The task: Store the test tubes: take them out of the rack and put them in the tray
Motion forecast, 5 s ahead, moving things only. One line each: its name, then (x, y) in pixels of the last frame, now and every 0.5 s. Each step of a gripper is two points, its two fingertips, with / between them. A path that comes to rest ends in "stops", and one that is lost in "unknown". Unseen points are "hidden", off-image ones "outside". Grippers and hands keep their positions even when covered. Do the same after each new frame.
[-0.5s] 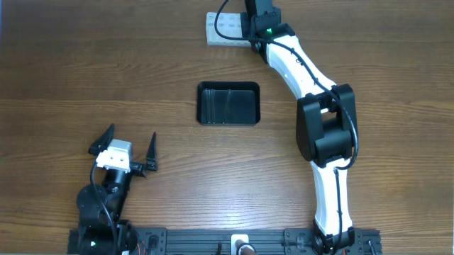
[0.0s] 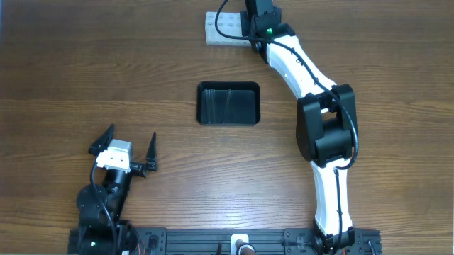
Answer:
clear test tube: hidden hidden (240, 90) (240, 104) (241, 106) (245, 106) (249, 106) stops
robot's right gripper: (258, 12)/(260, 12) outside (245, 55)/(247, 55) (240, 83)/(242, 84) (240, 86)/(245, 86) (238, 78)/(259, 78) (324, 9)/(368, 13) (334, 68)/(377, 74) (321, 117)/(360, 123) (315, 130)/(353, 133) (317, 129)/(357, 131)

